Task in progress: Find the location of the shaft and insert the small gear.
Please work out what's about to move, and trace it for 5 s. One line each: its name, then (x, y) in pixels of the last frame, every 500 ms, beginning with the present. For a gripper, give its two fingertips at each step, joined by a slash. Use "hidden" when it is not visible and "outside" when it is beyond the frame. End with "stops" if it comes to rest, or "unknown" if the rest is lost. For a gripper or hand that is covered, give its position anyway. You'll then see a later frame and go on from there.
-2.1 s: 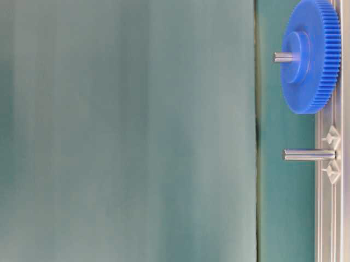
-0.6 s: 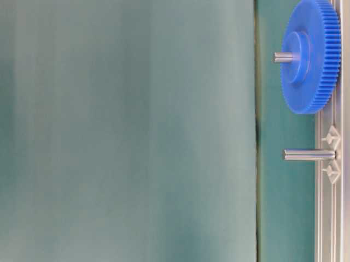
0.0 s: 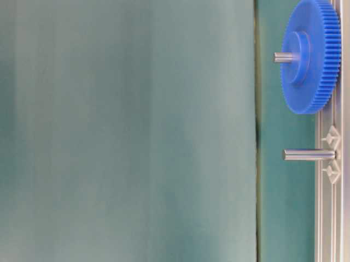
robot's left gripper: outside (239, 252)/(240, 254) (264, 228)/(266, 230) (290, 215)/(292, 217) (321, 205)/(323, 206) outside outside outside outside outside outside

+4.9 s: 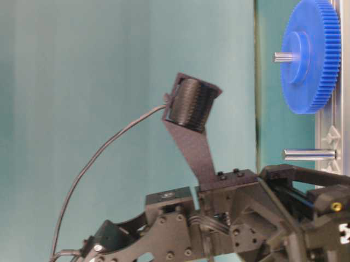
small blue gear: hidden hidden hidden hidden hidden hidden (323, 205) (307, 193) (278, 178) (261, 169) (255, 157)
robot's left gripper: outside outside outside outside outside (344, 196)/outside (292, 187)/(322, 204) (268, 174)/(293, 192) (244, 162)/(263, 179) (231, 156)/(248, 170) (226, 147)/(241, 157)

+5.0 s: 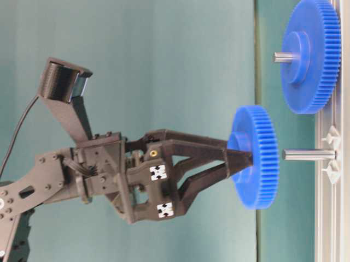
small blue gear: (255, 157) (269, 152) (282, 149) (283, 151) (283, 154) stops
robot's left gripper: (226, 146)/(241, 157) (240, 142)/(258, 152) (251, 139)/(270, 148) (253, 141)/(273, 150) (253, 146)/(272, 157) (252, 152)/(271, 164) (250, 147)/(268, 159) stops

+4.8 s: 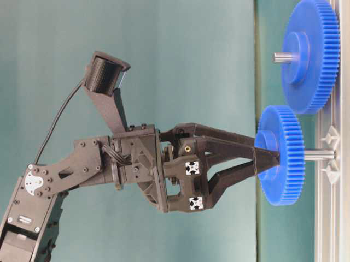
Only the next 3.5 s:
small blue gear: (281, 155) (281, 155) (293, 155) (308, 155) stops
robot's left gripper: (250, 147)/(267, 158) (250, 145)/(271, 158) (226, 149)/(246, 163) (214, 148)/(232, 163) (214, 148)/(232, 163) (208, 147)/(224, 162) stops

